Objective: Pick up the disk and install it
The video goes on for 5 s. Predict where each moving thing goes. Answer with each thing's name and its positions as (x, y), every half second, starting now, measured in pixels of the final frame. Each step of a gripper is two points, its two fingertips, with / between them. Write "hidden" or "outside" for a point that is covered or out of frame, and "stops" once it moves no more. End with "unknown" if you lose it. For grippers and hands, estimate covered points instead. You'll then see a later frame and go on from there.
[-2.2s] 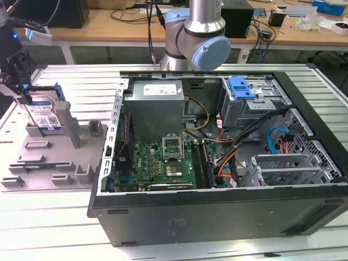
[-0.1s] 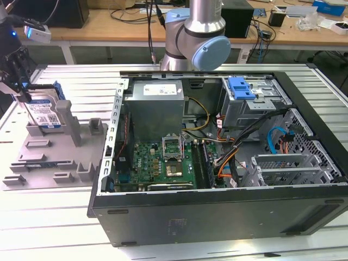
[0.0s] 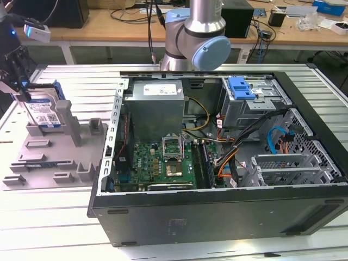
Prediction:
hard disk in blue caddy: (42, 108) (40, 104) (39, 101) (38, 99) (36, 96) (35, 93) (34, 91) (32, 89) (31, 86) (29, 82) (27, 79)
gripper: (29, 95)/(25, 102) (27, 91)/(23, 98) (25, 88)/(21, 95) (23, 85)/(19, 92) (22, 82)/(17, 89) (20, 79)/(15, 86) (18, 76)/(13, 83) (17, 73)/(12, 80) (15, 71)/(10, 78) (13, 67)/(8, 74) (10, 63)/(5, 70)

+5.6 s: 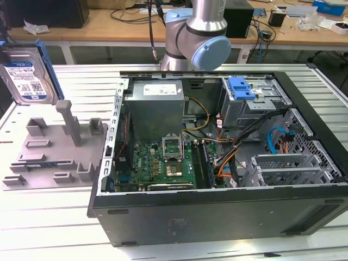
hard disk in blue caddy: (25, 74) (24, 72) (22, 69) (21, 67) (19, 64) (17, 60) (15, 56) (13, 53) (12, 50) (11, 48) (10, 47)
gripper: (8, 57)/(2, 64) (6, 55)/(0, 61) (4, 52)/outside (3, 49)/outside (1, 46)/outside outside outside outside outside outside outside

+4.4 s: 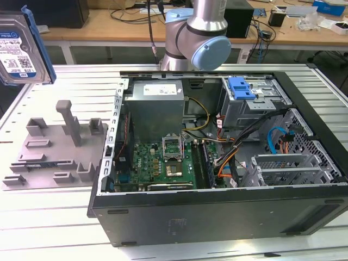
hard disk in blue caddy: (11, 48) (10, 47) (11, 46) (13, 47) (15, 47) (18, 47) (20, 48) (25, 49) (30, 51) (36, 53) (41, 56)
gripper: outside outside outside outside outside outside outside (3, 28)/outside (9, 29)/(2, 36) (13, 31)/(7, 38) (19, 34)/(12, 41)

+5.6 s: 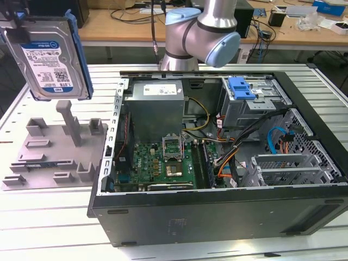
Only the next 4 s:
hard disk in blue caddy: (48, 59) (55, 62) (61, 65) (68, 69) (80, 73) (91, 78) (103, 82) (115, 86) (135, 90)
gripper: (27, 37)/(21, 45) (33, 39)/(27, 48) (39, 42)/(33, 51) (47, 45)/(41, 54) (56, 49)/(51, 58) (69, 53)/(64, 63) (82, 58)/(78, 68) (100, 63)/(97, 74) (120, 66)/(118, 78)

